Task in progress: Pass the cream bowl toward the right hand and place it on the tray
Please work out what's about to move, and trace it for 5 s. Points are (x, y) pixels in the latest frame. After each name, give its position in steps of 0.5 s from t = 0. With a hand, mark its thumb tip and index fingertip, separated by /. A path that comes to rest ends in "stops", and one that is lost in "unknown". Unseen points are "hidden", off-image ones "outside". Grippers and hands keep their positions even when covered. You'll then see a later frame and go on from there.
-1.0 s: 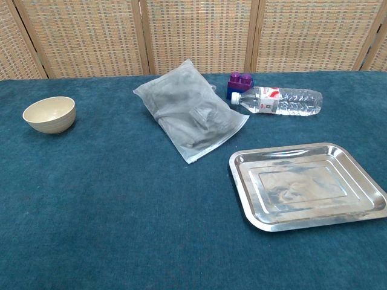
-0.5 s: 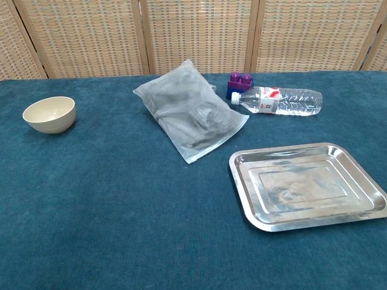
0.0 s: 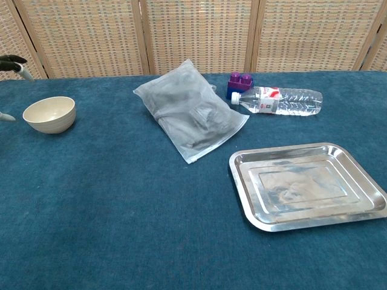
cream bowl: (50, 115) (50, 115) (42, 107) (86, 112) (129, 147) (147, 179) (144, 181) stops
left robot hand: (15, 120)/(33, 81) (33, 133)/(41, 113) (34, 125)/(34, 115) (74, 133)/(73, 124) (107, 168)/(107, 161) (102, 183)/(119, 164) (33, 130)/(65, 59) outside outside outside outside
right robot hand: outside outside outside outside outside outside outside (340, 163)/(278, 107) (232, 193)/(180, 160) (196, 208)/(161, 186) (174, 198)/(165, 191)

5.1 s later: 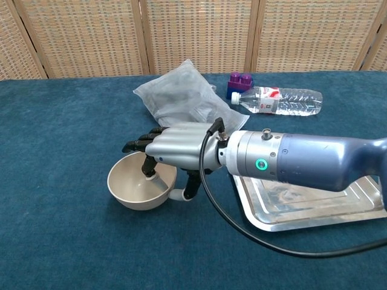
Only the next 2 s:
cream bowl: (142, 181) (174, 150) (279, 150) (305, 162) (313, 169)
right robot hand: (169, 194)/(166, 190) (206, 162)/(203, 158) (311, 162)/(309, 158) (338, 174)/(321, 164) (369, 164)/(323, 115)

